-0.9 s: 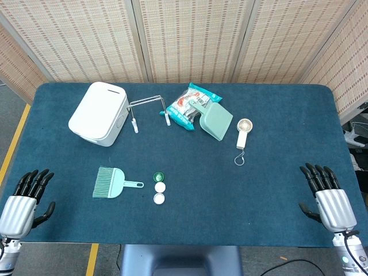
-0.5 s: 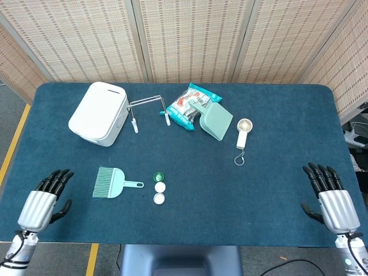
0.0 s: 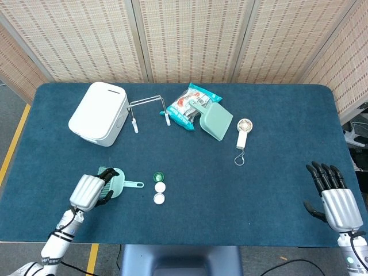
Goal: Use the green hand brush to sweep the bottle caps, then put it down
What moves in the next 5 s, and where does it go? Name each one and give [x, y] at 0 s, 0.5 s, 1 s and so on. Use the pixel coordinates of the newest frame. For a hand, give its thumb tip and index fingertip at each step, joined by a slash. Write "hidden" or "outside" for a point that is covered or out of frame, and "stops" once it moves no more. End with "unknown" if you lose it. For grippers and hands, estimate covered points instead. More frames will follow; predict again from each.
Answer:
green hand brush: [114, 183] [114, 183] [114, 183] [114, 183] [114, 184] [119, 183] [129, 182] [145, 185] [162, 190] [175, 190] [174, 183]
left robot hand: [112, 191]/[118, 174] [121, 190]/[129, 174] [128, 189]/[136, 175] [129, 188]/[137, 176] [129, 189]/[136, 177] [131, 187]/[136, 175] [136, 186]/[141, 173] [150, 191]/[156, 176] [167, 195]/[173, 181] [181, 198]/[187, 181] [178, 191]/[186, 174]

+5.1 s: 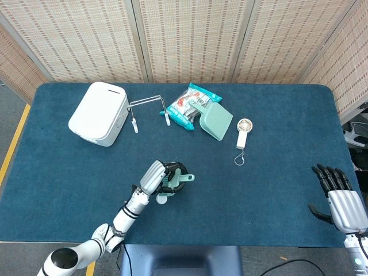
green hand brush: [174, 181] [164, 190] [171, 193] [180, 193] [174, 184] [180, 188] [178, 188] [153, 182] [132, 182] [130, 184] [130, 184]
green bottle cap: hidden hidden [168, 177] [174, 175] hidden hidden [181, 174] stops
white bottle cap: [162, 199] hidden hidden hidden [173, 201] [173, 201] hidden [177, 202] stops
left robot hand: [178, 189]/[185, 172] [168, 197]/[175, 181] [175, 201]/[183, 183] [184, 200]/[193, 183] [178, 190]/[187, 173] [184, 194]/[192, 176] [182, 196]/[190, 179] [160, 190]/[167, 174] [142, 191]/[151, 171] [129, 190]/[137, 162] [111, 189]/[114, 158]

